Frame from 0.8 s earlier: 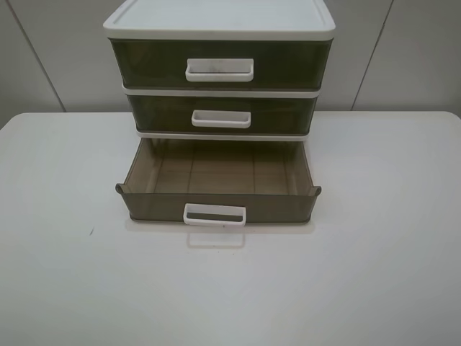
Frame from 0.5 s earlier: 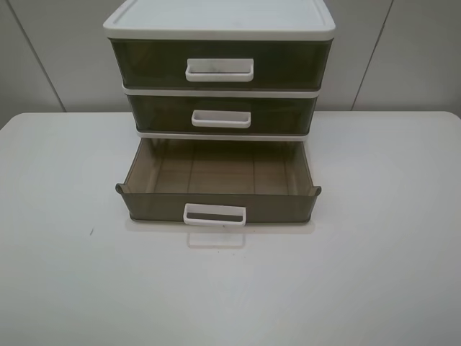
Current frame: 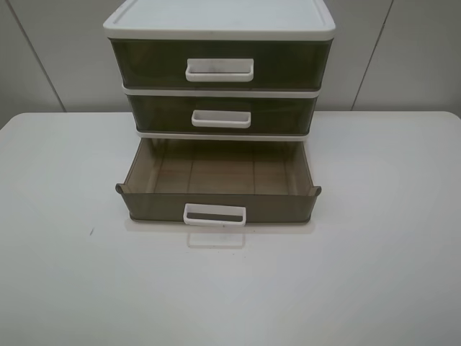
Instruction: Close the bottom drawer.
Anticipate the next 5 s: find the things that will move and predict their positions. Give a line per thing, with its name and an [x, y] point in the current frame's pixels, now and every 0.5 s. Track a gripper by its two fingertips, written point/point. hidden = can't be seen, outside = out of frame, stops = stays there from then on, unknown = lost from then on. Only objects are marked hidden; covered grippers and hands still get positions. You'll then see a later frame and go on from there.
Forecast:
translucent olive drawer with white handle: [220, 182] [220, 182] [220, 182] [220, 182] [220, 182] [220, 182] [220, 182] [220, 182] [221, 181] [223, 177] [224, 171]
black robot gripper: outside outside [397, 141]/[398, 128] [318, 163]/[319, 150] [220, 205]/[219, 194] [200, 221]/[201, 213] [205, 217]/[209, 211] [209, 216]/[214, 211] [213, 213]/[219, 209] [215, 204]/[221, 200] [217, 194]/[223, 190]

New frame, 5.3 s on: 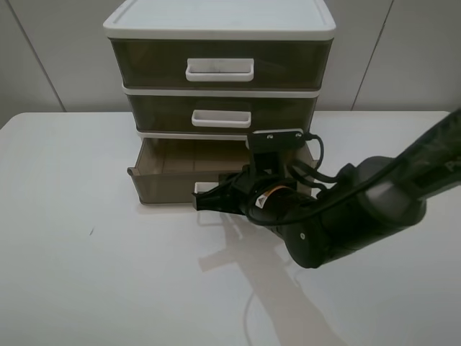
translucent olive drawer with white handle: [224, 169] [223, 166] [223, 163] [223, 161] [223, 159] [222, 154] stops
black robot gripper: [218, 190]/[224, 187] [218, 184]/[224, 181] [218, 179]/[224, 177] [218, 175]/[224, 173] [218, 171]/[223, 169] [215, 163]/[221, 161] [211, 163]/[217, 160] [222, 162]/[227, 157] [299, 149]/[301, 140] outside outside

